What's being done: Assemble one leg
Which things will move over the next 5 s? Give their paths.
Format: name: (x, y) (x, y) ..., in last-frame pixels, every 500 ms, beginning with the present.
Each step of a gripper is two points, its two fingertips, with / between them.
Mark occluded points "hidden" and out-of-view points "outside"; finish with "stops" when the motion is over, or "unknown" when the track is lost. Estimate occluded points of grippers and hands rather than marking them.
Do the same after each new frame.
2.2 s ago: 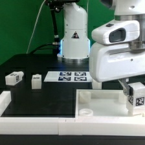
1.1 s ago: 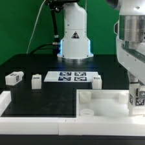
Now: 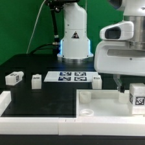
gripper: (125, 92)/outside (125, 93)/outside (131, 93)/(144, 95) (133, 93)/(141, 97) (133, 92)/(138, 98) (126, 91)/outside (124, 94)/outside (131, 95)/outside (130, 95)/(144, 96) (131, 94)/(140, 98) (130, 92)/(141, 100)

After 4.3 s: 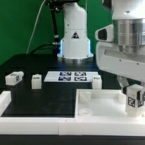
gripper: (129, 95)/(140, 98) (132, 93)/(138, 98) (128, 92)/outside (122, 95)/outside (124, 97)/outside (128, 96)/(142, 97) (127, 94)/(137, 99) (130, 93)/(134, 98) (128, 90)/(144, 101) (127, 93)/outside (118, 97)/outside

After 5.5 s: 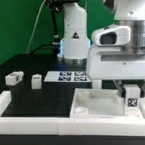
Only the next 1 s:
white square table leg with markers: (132, 100) (127, 100) (120, 99)
white square tabletop with corner sockets: (107, 106) (103, 104) (99, 104)
gripper: (126, 97)/(139, 96) (121, 95)/(134, 98) (114, 93)/(124, 98)

